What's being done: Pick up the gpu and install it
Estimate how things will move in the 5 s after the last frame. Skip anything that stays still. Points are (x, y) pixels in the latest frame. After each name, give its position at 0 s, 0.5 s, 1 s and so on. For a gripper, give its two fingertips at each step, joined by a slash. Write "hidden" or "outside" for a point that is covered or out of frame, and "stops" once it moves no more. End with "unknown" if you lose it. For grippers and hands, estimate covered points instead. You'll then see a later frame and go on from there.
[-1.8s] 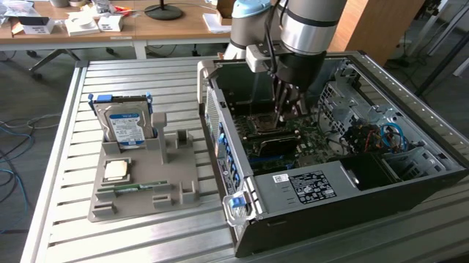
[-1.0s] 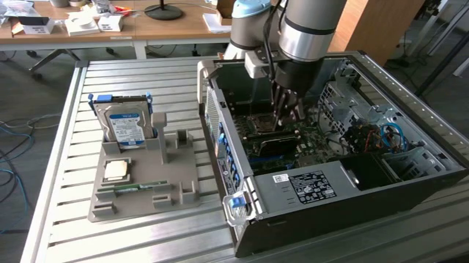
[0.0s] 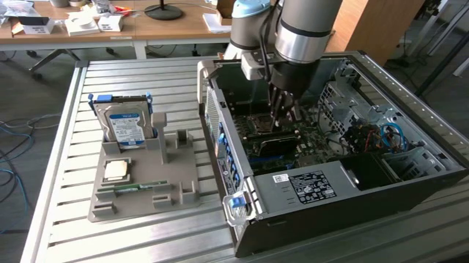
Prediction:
gripper: (274, 129)/(275, 130) (272, 129)/(272, 130) (270, 132)/(270, 132) (270, 133)/(270, 133) (270, 134)/(270, 134) (269, 135)/(269, 135) stops

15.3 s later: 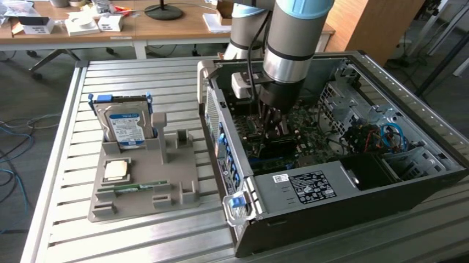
gripper: (265, 141)/(266, 141) (265, 141)/(265, 141) (265, 141)/(265, 142) (265, 141)/(265, 142) (265, 142)/(265, 142) (265, 141)/(265, 141) (266, 139)/(266, 139) (268, 135)/(268, 135) (269, 130)/(269, 131) (271, 126)/(271, 127) (271, 126)/(272, 127)

